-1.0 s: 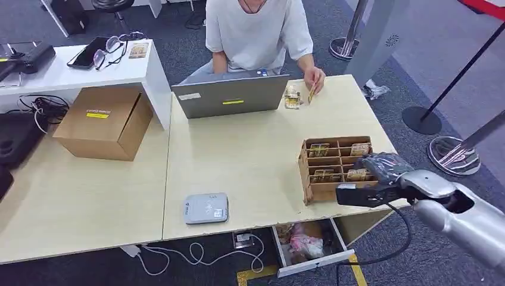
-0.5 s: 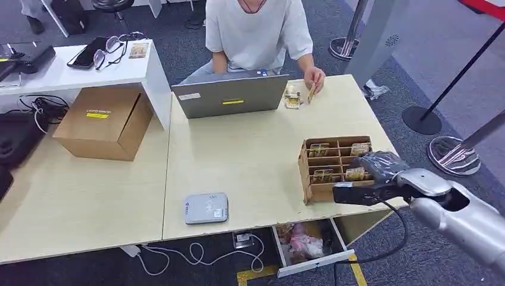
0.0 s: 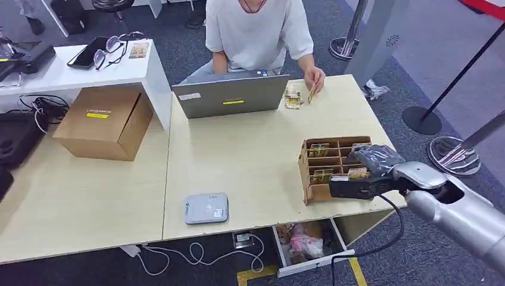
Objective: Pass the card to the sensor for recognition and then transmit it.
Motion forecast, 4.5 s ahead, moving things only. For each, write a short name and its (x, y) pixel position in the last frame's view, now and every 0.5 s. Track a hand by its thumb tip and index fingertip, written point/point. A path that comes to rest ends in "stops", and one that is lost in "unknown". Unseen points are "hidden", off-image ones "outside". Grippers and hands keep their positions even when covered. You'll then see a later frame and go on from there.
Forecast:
yellow printed card: (357, 175) (357, 175) (357, 175) (358, 176) (358, 178) (359, 179) (360, 182) (354, 167) (348, 153) (342, 138)
yellow printed card: (312, 93) (312, 93) (312, 93) (312, 93) (312, 93) (312, 93) (312, 93) (307, 94) (302, 95) (297, 96)
robot hand: (354, 164)/(347, 157) (353, 164)/(346, 158) (353, 166)/(346, 160) (355, 170)/(348, 164) (356, 174)/(350, 168) (357, 178)/(352, 171) (359, 180)/(353, 174) (354, 167)/(349, 160) (349, 153)/(345, 146) (343, 140)/(341, 132)
human hand: (309, 88)/(315, 92) (309, 88)/(315, 92) (309, 88)/(315, 92) (309, 88)/(315, 92) (309, 88)/(315, 92) (309, 88)/(315, 92) (309, 88)/(315, 92) (306, 77)/(307, 83) (304, 67)/(300, 75) (301, 57)/(293, 67)

